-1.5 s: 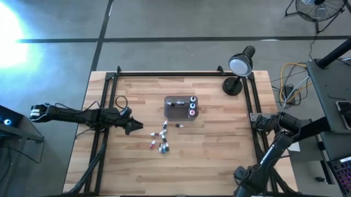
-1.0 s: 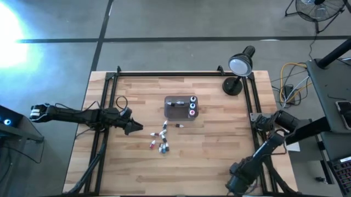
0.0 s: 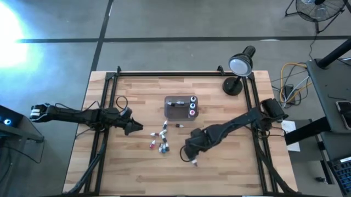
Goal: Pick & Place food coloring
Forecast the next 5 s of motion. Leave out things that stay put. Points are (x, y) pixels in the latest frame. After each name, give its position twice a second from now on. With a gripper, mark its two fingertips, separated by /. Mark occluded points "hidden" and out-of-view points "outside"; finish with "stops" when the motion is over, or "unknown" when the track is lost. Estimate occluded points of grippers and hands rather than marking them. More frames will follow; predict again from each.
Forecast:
purple food coloring bottle: (194, 161) hidden hidden hidden hidden hidden hidden hidden hidden (205, 166) (224, 171)
robot's right gripper: (194, 153)/(201, 149) (192, 163)/(198, 156) (190, 167)/(197, 162) (193, 162)/(199, 155) (195, 163)/(200, 155) (194, 161)/(198, 152) (195, 158)/(199, 150) (194, 157)/(198, 149) (194, 156)/(196, 151) (203, 169)/(205, 166) (224, 175)/(228, 173)

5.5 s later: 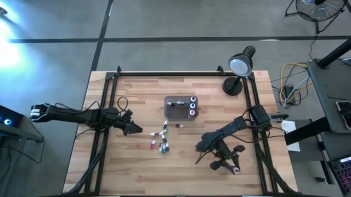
robot's right gripper: (236, 175)/(239, 172) (238, 174)/(242, 171) (237, 174)/(241, 171) (234, 174)/(239, 168) (222, 161)/(230, 153) (231, 168)/(244, 168) (231, 169)/(242, 170) (233, 172)/(242, 172) (234, 172)/(240, 172) (234, 172)/(239, 172) (207, 152)/(211, 150)

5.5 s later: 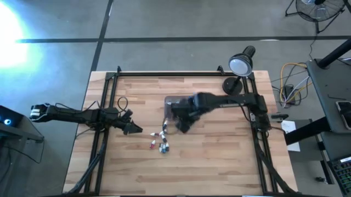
robot's right gripper: (189, 120)/(192, 117) (186, 114)/(188, 112) (184, 117)/(189, 111) (183, 130)/(186, 122) (181, 144)/(183, 137) (181, 131)/(183, 124) (181, 128)/(183, 119) (179, 130)/(182, 122) (177, 135)/(182, 128) (182, 132)/(190, 130) (180, 125)/(188, 128)

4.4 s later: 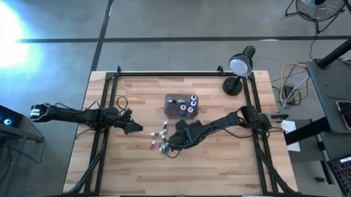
robot's right gripper: (180, 132)/(187, 128) (180, 128)/(188, 130) (176, 119)/(183, 121) (177, 126)/(184, 127) (176, 135)/(183, 134) (179, 140)/(181, 133) (177, 137)/(184, 133) (178, 138)/(184, 135) (185, 136)/(192, 133) (180, 141)/(187, 140) (183, 142)/(187, 141)

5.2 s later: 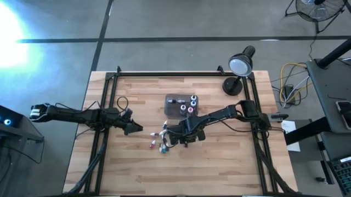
dark red food coloring bottle: (186, 143) hidden hidden (168, 110) (168, 110) (168, 110) (168, 110) (168, 110) hidden (168, 110) (168, 110)
magenta food coloring bottle: (155, 134) (155, 134) (155, 134) (155, 134) (155, 134) (155, 134) (156, 130) (167, 103) (177, 105) stops
robot's left gripper: (143, 128)/(143, 130) (143, 128)/(143, 130) (143, 128)/(143, 130) (146, 128)/(146, 132) (154, 129)/(153, 134) (157, 133)/(156, 137) (154, 133)/(154, 134) (168, 101)/(169, 102) (165, 110)/(166, 116) (150, 135)/(154, 137) (153, 140)/(157, 143)
robot's right gripper: (184, 141)/(187, 141) (175, 107)/(177, 106) (174, 115)/(180, 108) (190, 137)/(195, 129) (194, 135)/(198, 127) (198, 134)/(202, 126) (200, 127)/(204, 120) (211, 111)/(218, 107) (209, 114)/(215, 109) stops

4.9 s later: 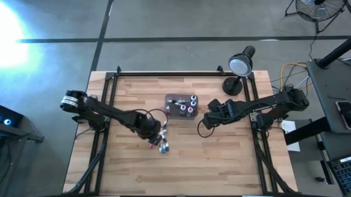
pink food coloring bottle: (152, 144) (152, 144) (149, 143) hidden hidden hidden (173, 110) stops
robot's left gripper: (152, 139)/(157, 141) (154, 142)/(158, 144) (155, 140)/(156, 140) (159, 120)/(160, 121) (177, 96)/(177, 97) (161, 109)/(163, 114) (162, 127)/(164, 132) (163, 130)/(165, 135) (163, 129)/(166, 134) (164, 131)/(165, 134) (157, 129)/(157, 130)

